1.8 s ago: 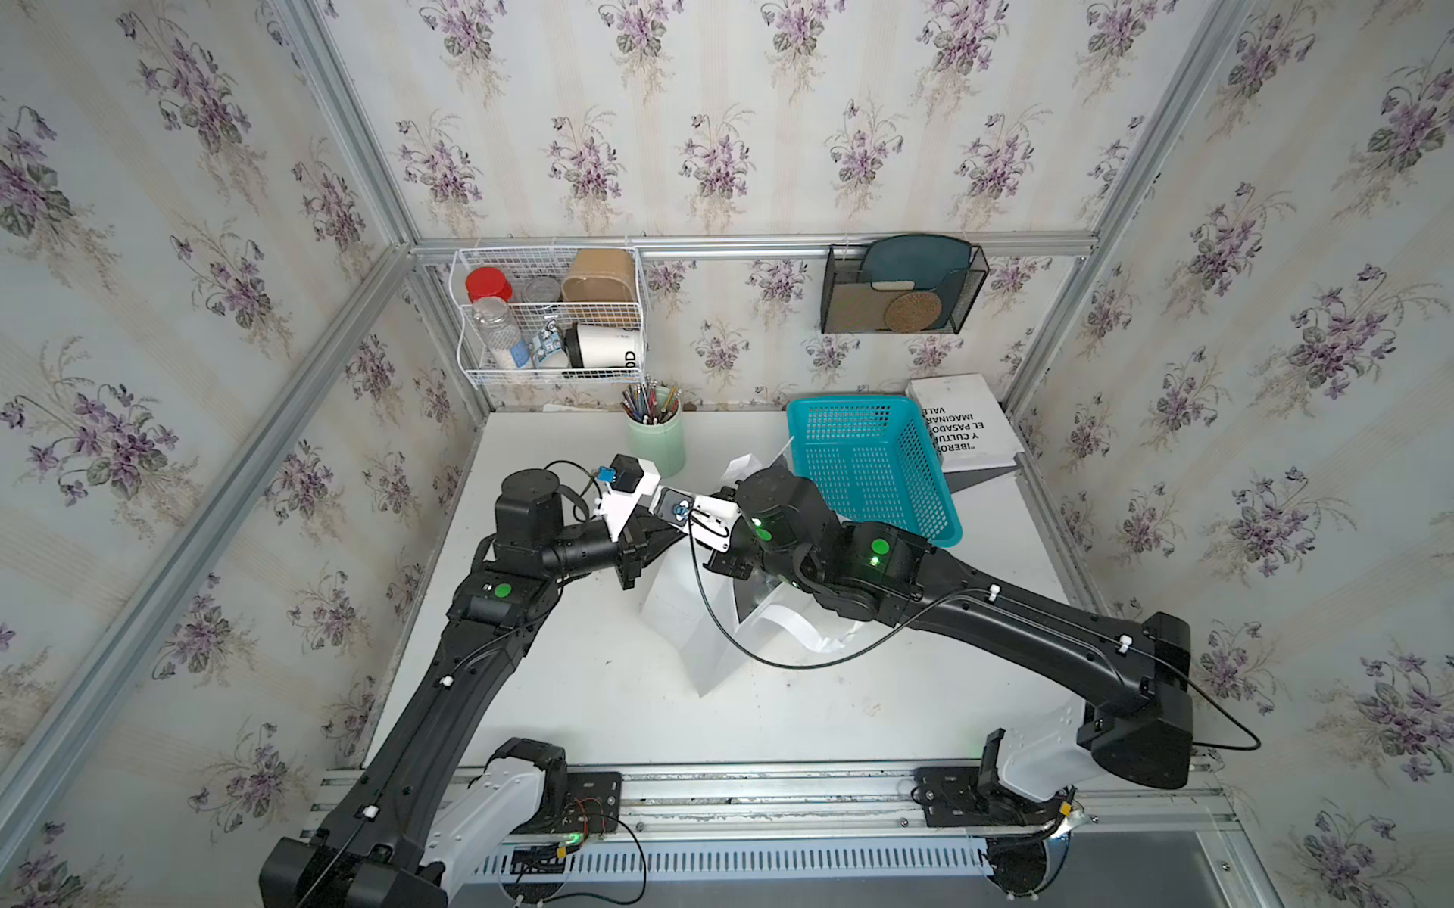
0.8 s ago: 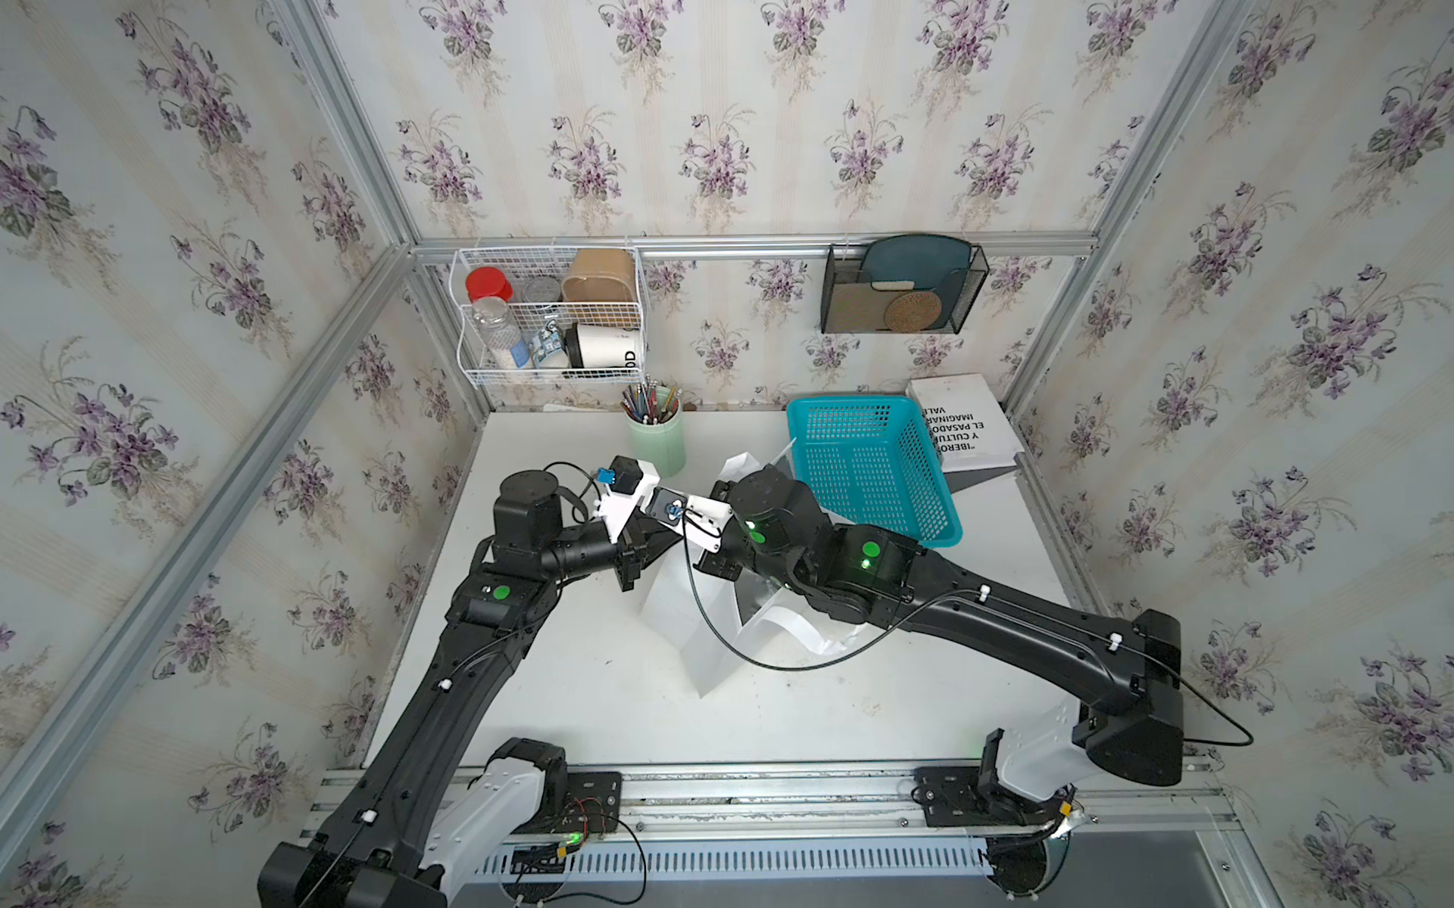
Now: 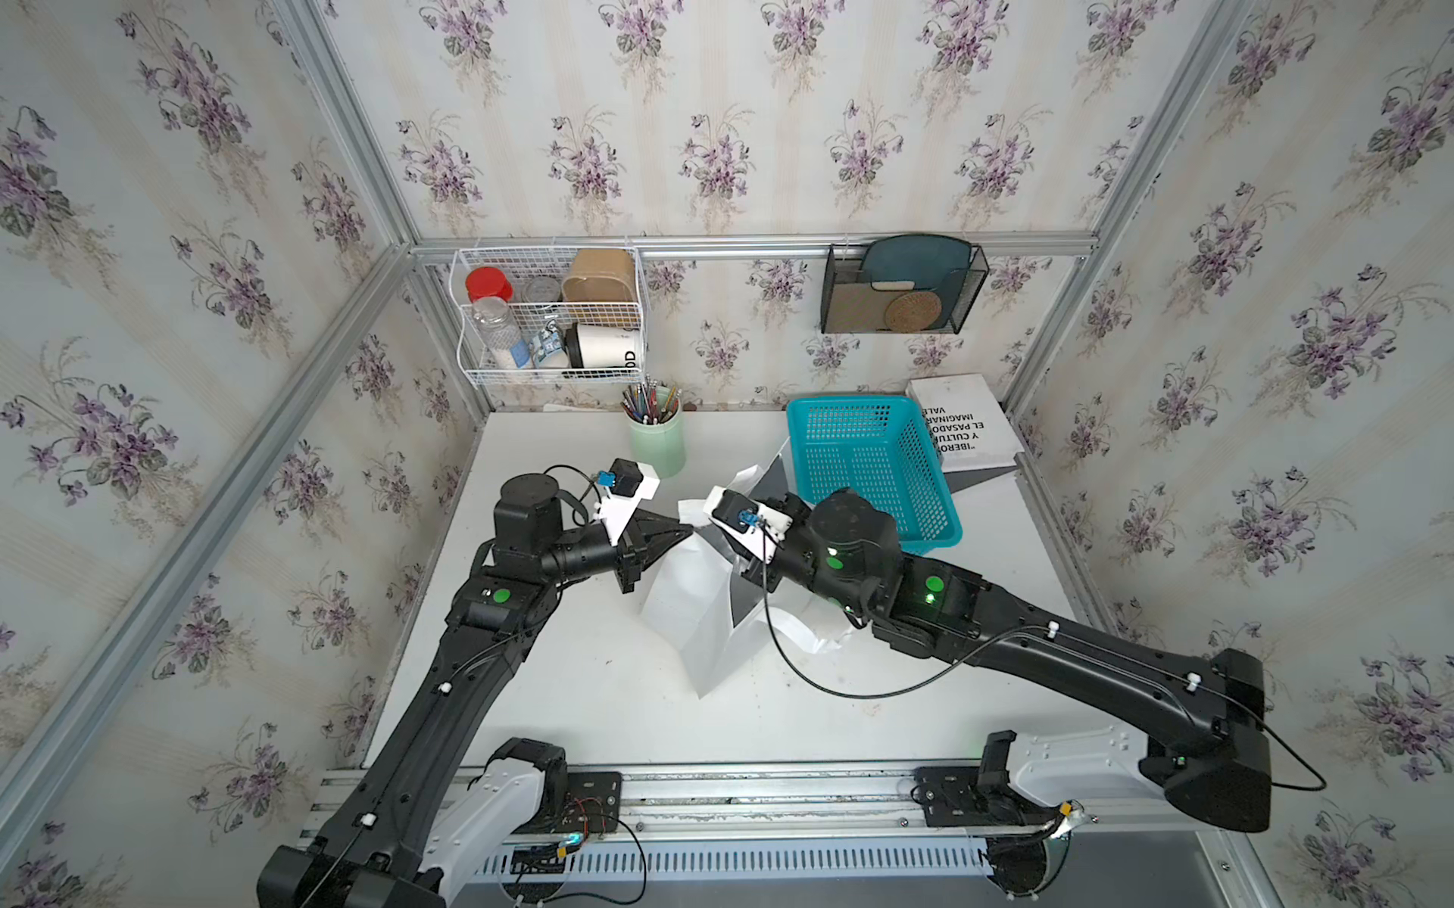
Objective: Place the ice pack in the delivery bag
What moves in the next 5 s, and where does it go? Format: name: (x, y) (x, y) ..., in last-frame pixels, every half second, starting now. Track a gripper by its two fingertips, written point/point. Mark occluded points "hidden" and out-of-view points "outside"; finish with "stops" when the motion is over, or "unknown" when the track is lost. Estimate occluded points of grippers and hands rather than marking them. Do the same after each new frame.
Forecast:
robot's left gripper: (691, 527)/(691, 528) (675, 533)/(676, 534) (663, 504)/(664, 505) (658, 505)/(659, 506) (657, 506)/(658, 506) (657, 506)/(658, 507) (657, 512)/(658, 512) (672, 527)/(673, 528) (679, 533)/(679, 534) stops
robot's right gripper: (713, 516)/(721, 502) (697, 527)/(697, 523) (689, 556)/(689, 553) (688, 563)/(688, 559) (686, 563)/(686, 562) (684, 566)/(684, 563) (688, 573)/(688, 557) (688, 543)/(694, 516) (682, 539)/(685, 525) (686, 531)/(690, 517) (687, 545)/(690, 530)

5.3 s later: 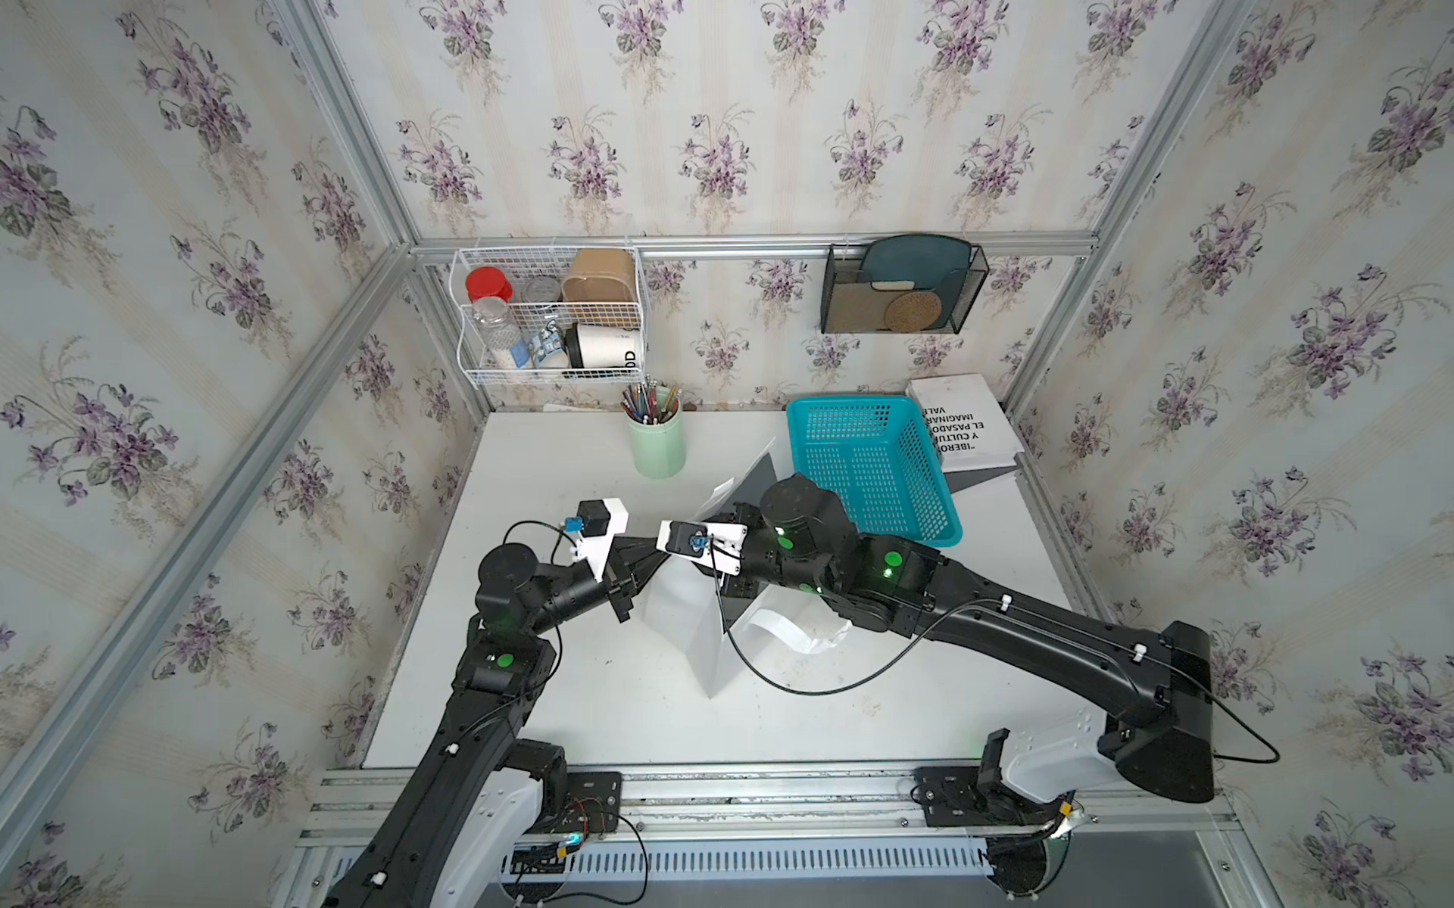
robot's right gripper: (679, 546)/(683, 529) (675, 538)/(680, 516) (671, 540)/(675, 518) (668, 528)/(670, 520) (683, 517)/(686, 508) (670, 547)/(671, 540) stops

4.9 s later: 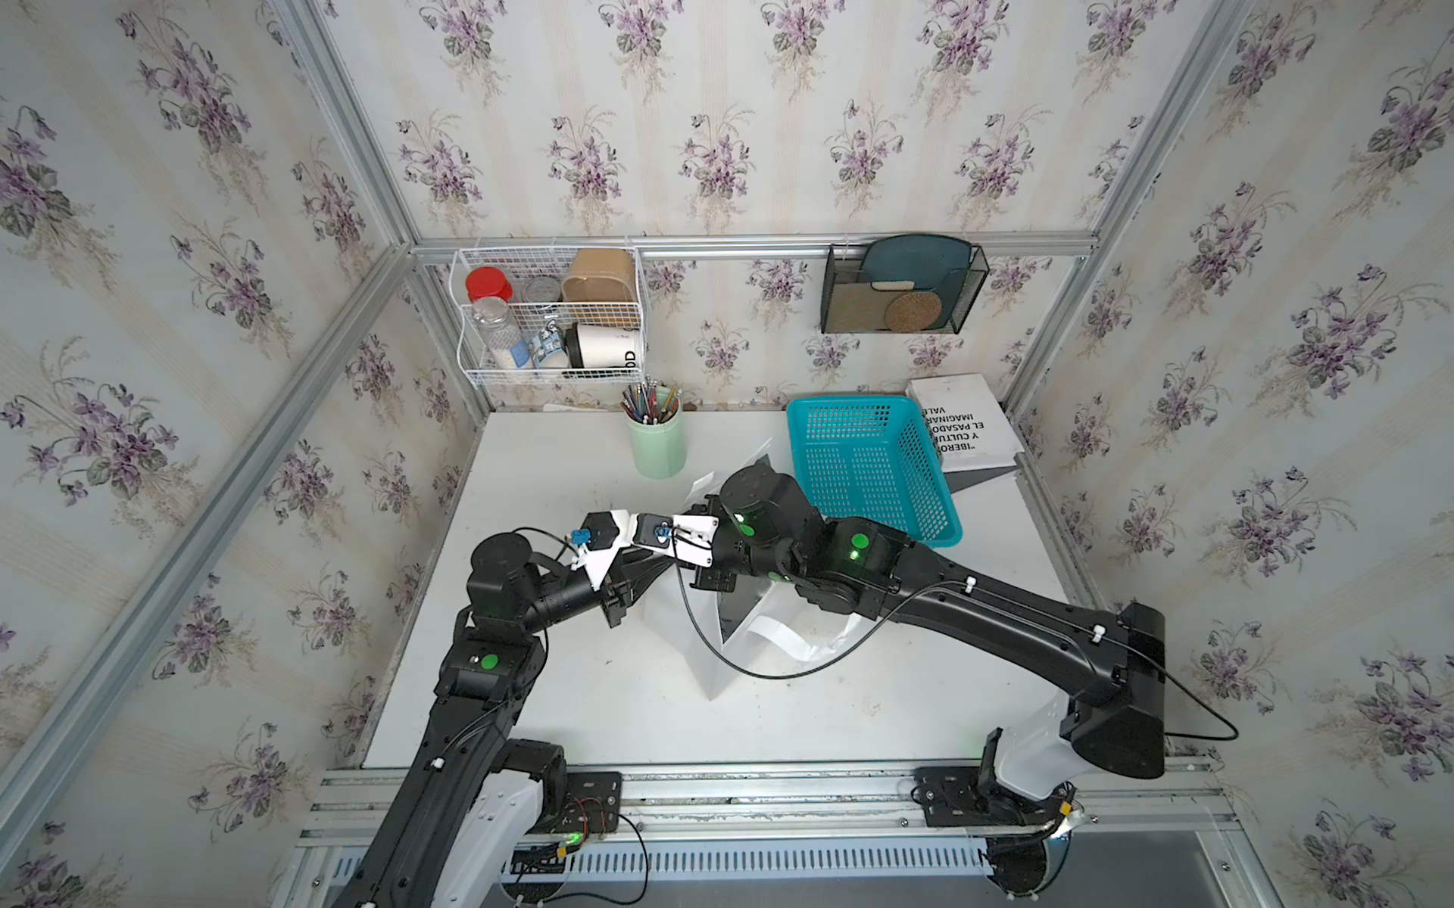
robot's right gripper: (659, 542)/(662, 527) (660, 538)/(661, 536) (667, 534)/(667, 532) (673, 519)/(674, 517) (667, 544)/(671, 528) (667, 542)/(671, 526) (667, 537)/(672, 521) (665, 531)/(668, 521) (666, 528)/(666, 525) (674, 512)/(675, 510) (669, 537)/(675, 519)

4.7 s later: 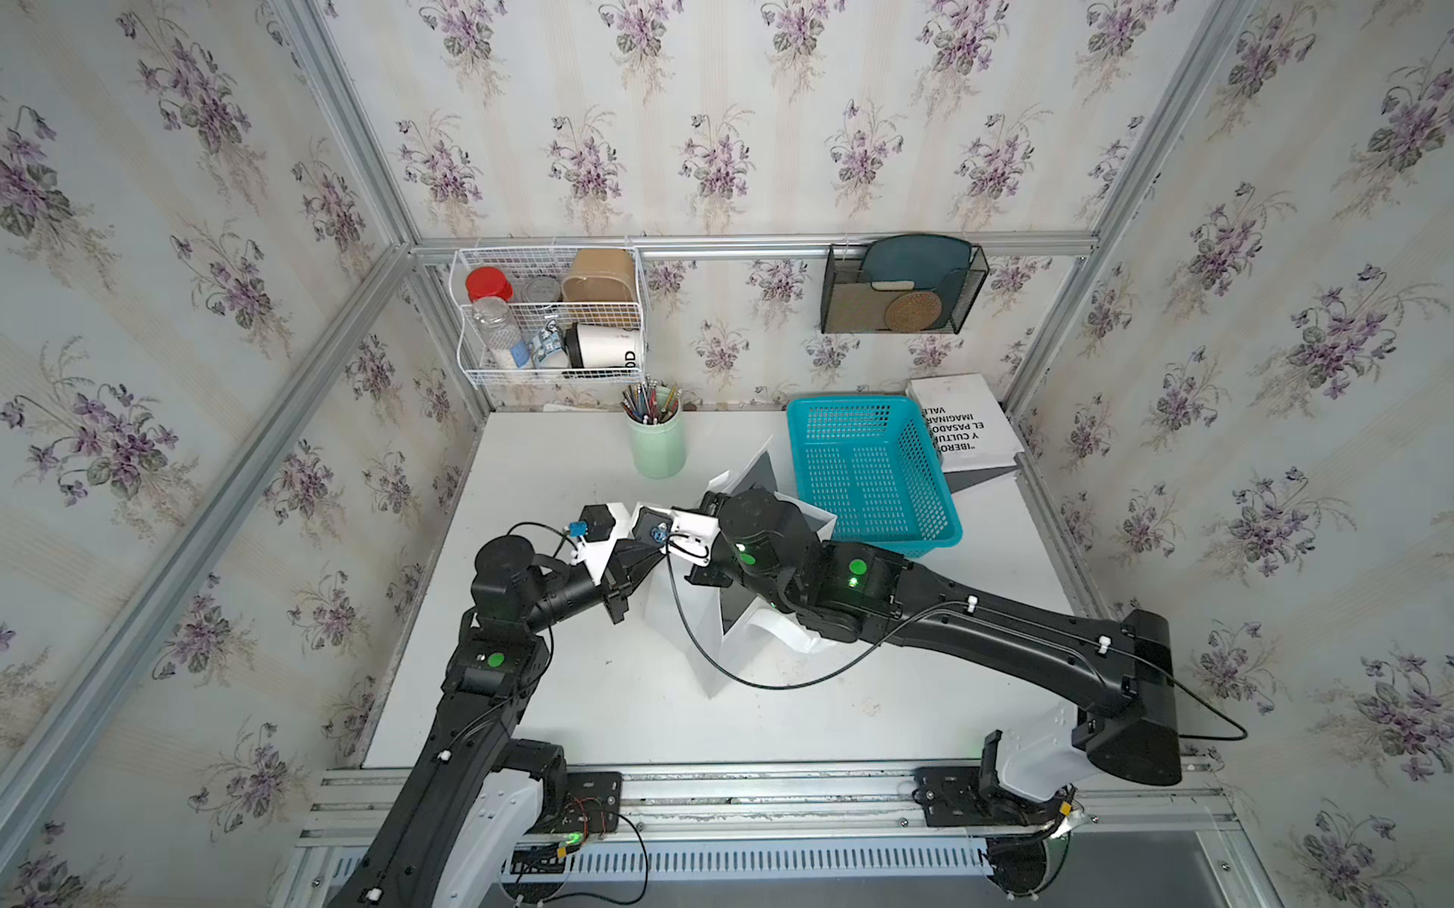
robot's right gripper: (675, 511)/(676, 509) (668, 545)/(672, 530) (669, 538)/(674, 523) (666, 535)/(671, 519) (666, 529)/(670, 517) (660, 533)/(664, 521) (661, 534)/(663, 527) (662, 529)/(662, 528) (670, 523)/(671, 521) (674, 532)/(677, 524) (665, 540)/(667, 533)

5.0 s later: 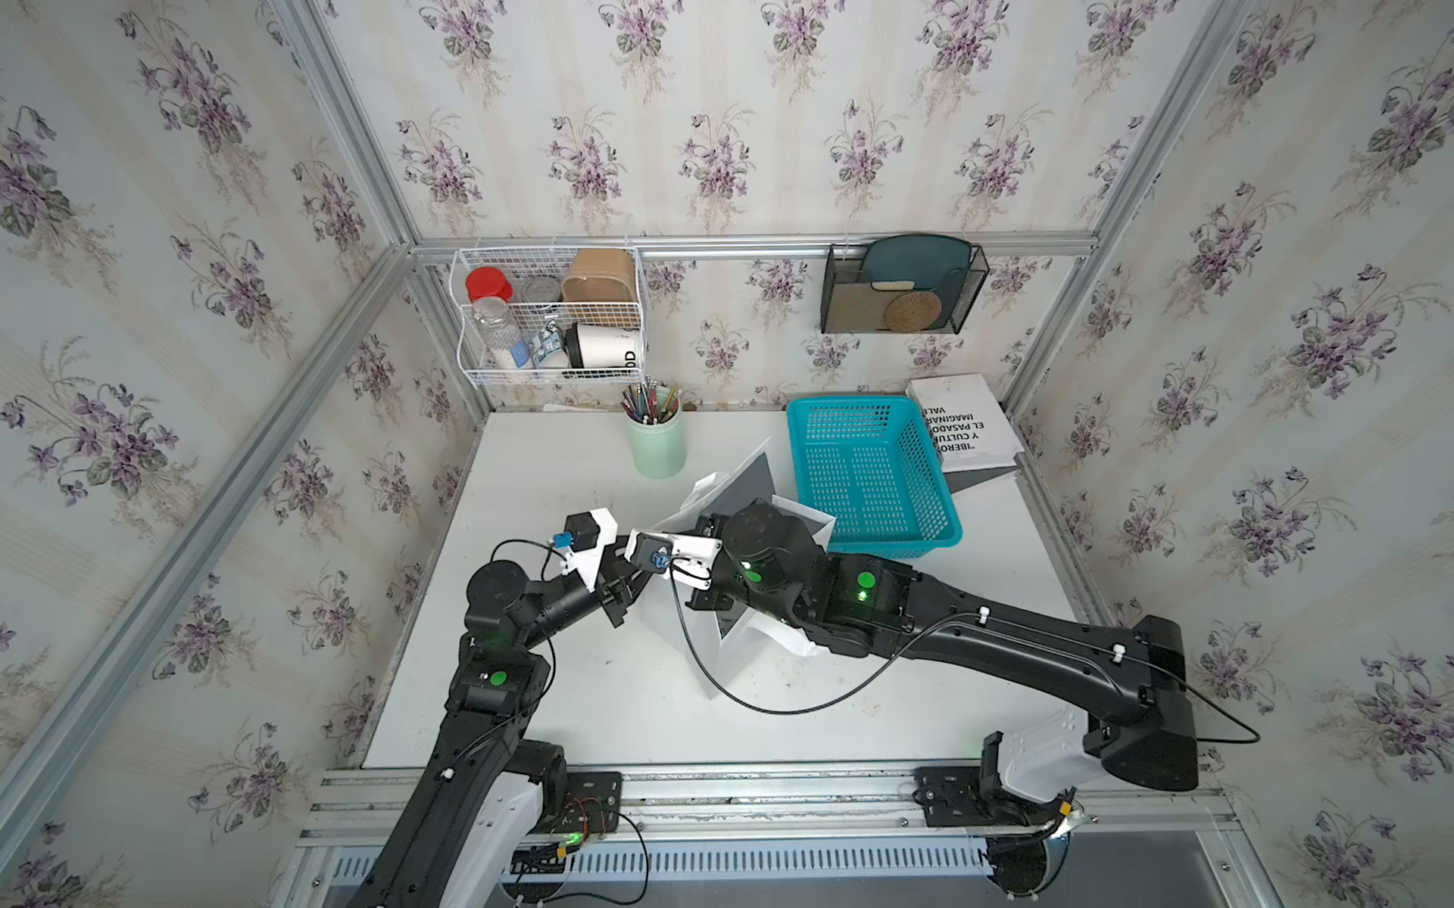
robot's left gripper: (660, 536)/(669, 549) (633, 522)/(659, 548) (612, 497)/(630, 508) (630, 526)/(649, 535) (643, 515)/(649, 516) (632, 506)/(642, 509) (636, 532)/(648, 542) (641, 531)/(651, 541) (641, 514)/(650, 523) (649, 508)/(655, 516) (655, 513)/(655, 514)

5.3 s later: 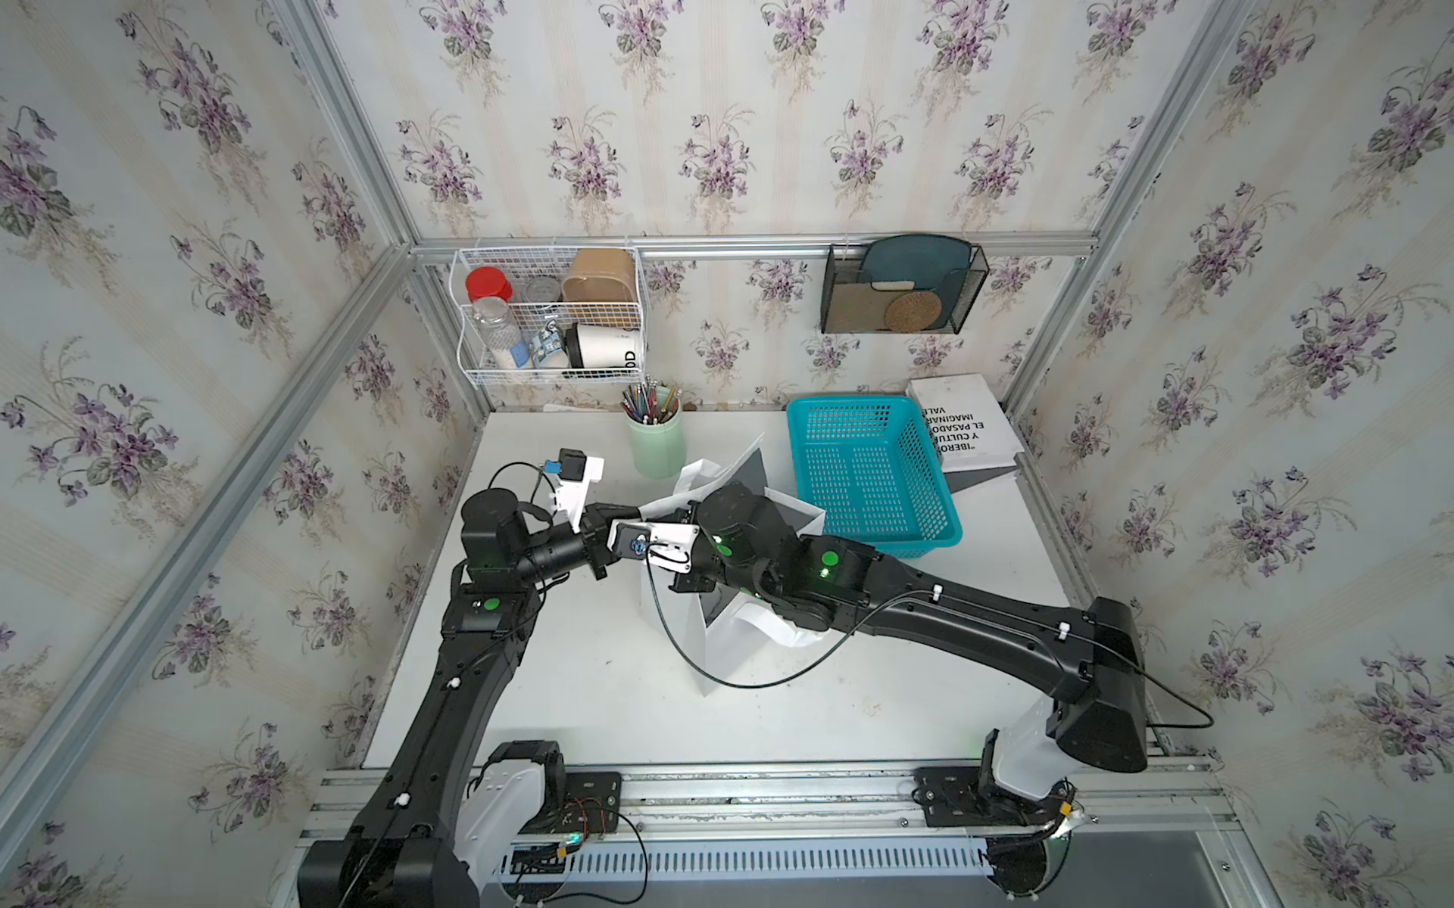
white peel-off paper strip: (704, 488) (704, 488) (704, 488) (704, 490) (704, 496) (702, 503) (715, 497) (745, 468) (834, 402) hidden hidden
robot's left gripper: (657, 513)/(658, 514) (659, 514)/(660, 515) (658, 513)/(659, 513) (659, 513)/(659, 513) (662, 519)/(662, 520) (661, 518)/(662, 519) (659, 513)/(660, 514) (646, 500)/(646, 501) (635, 492)/(635, 493) (613, 477)/(637, 489) (550, 495)/(589, 505)
robot's right gripper: (648, 533)/(651, 519) (649, 525)/(653, 511) (648, 514)/(649, 512) (651, 511)/(651, 509) (665, 491)/(666, 489) (694, 480)/(696, 478) (760, 441)/(762, 440) (840, 393)/(842, 392) (918, 357)/(920, 356) (922, 473)/(924, 472) (871, 580)/(890, 581)

